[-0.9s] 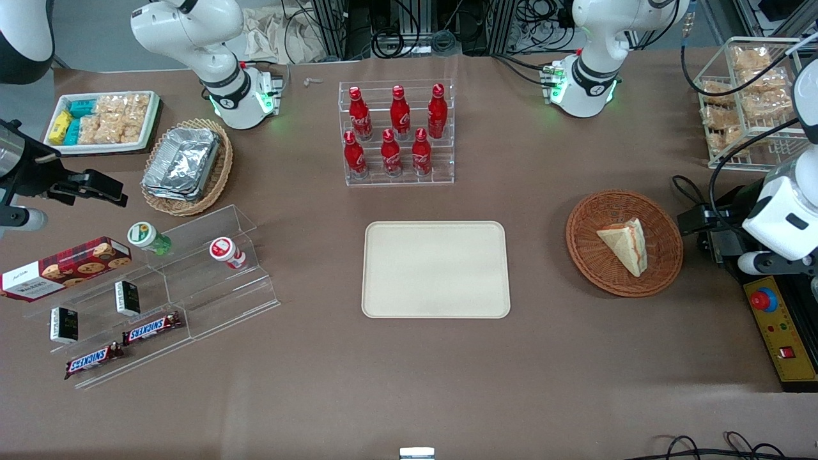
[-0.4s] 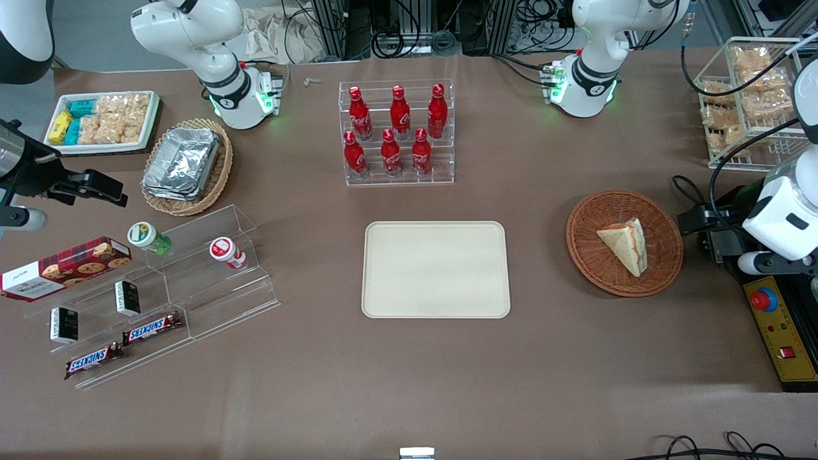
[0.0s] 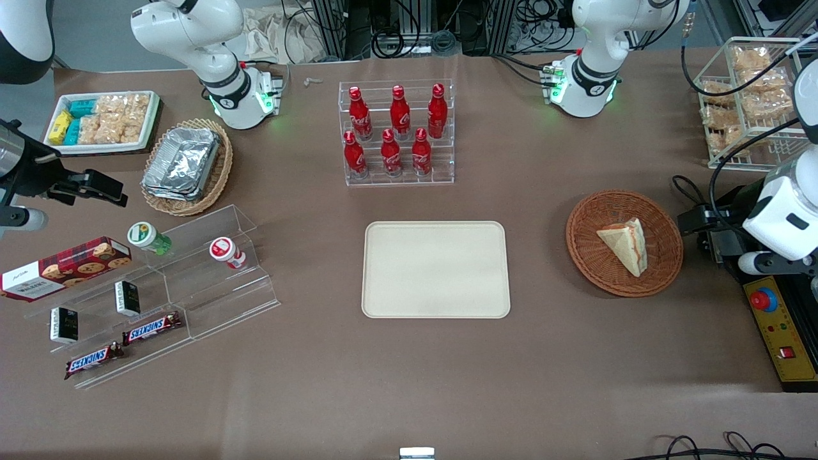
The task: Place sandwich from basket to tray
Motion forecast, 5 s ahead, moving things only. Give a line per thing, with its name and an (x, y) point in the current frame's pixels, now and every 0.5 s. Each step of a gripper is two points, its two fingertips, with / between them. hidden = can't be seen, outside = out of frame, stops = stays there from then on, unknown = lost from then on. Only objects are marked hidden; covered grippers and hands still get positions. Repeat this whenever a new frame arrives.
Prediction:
gripper: (683, 233)/(736, 230) (681, 232)/(734, 229) (679, 221)/(731, 217) (670, 204)/(717, 199) (652, 222)/(693, 213) (636, 225)/(671, 213) (628, 230)/(659, 217) (621, 236)/(651, 223) (614, 236)/(642, 224) (622, 235)/(629, 232) (643, 235)/(649, 233)

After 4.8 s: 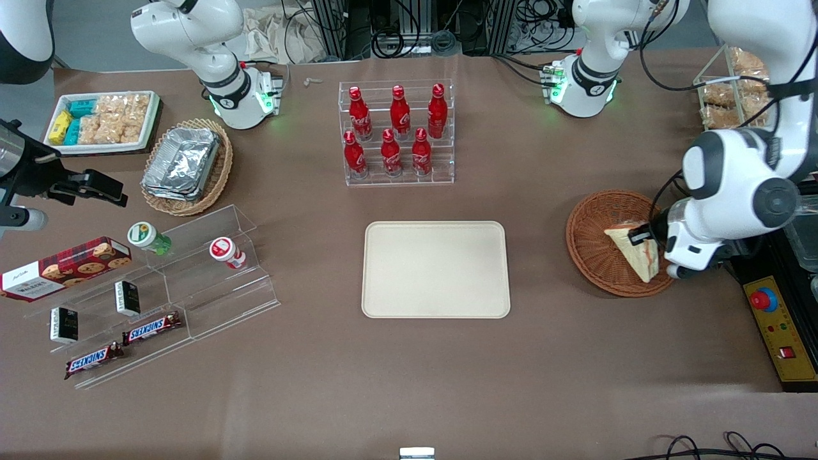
triangular sandwich: (635, 249) (627, 254) (619, 259) hidden hidden hidden hidden (482, 280) stops
gripper: (632, 235)/(638, 233) (665, 237)/(672, 235) (644, 238)/(652, 237) (551, 236)/(558, 235) (507, 256)/(513, 255) (478, 261)/(484, 261) (478, 264)/(492, 263) (506, 274)/(544, 267) (583, 256)/(628, 255) (673, 231)/(723, 227) (696, 223)/(747, 217)

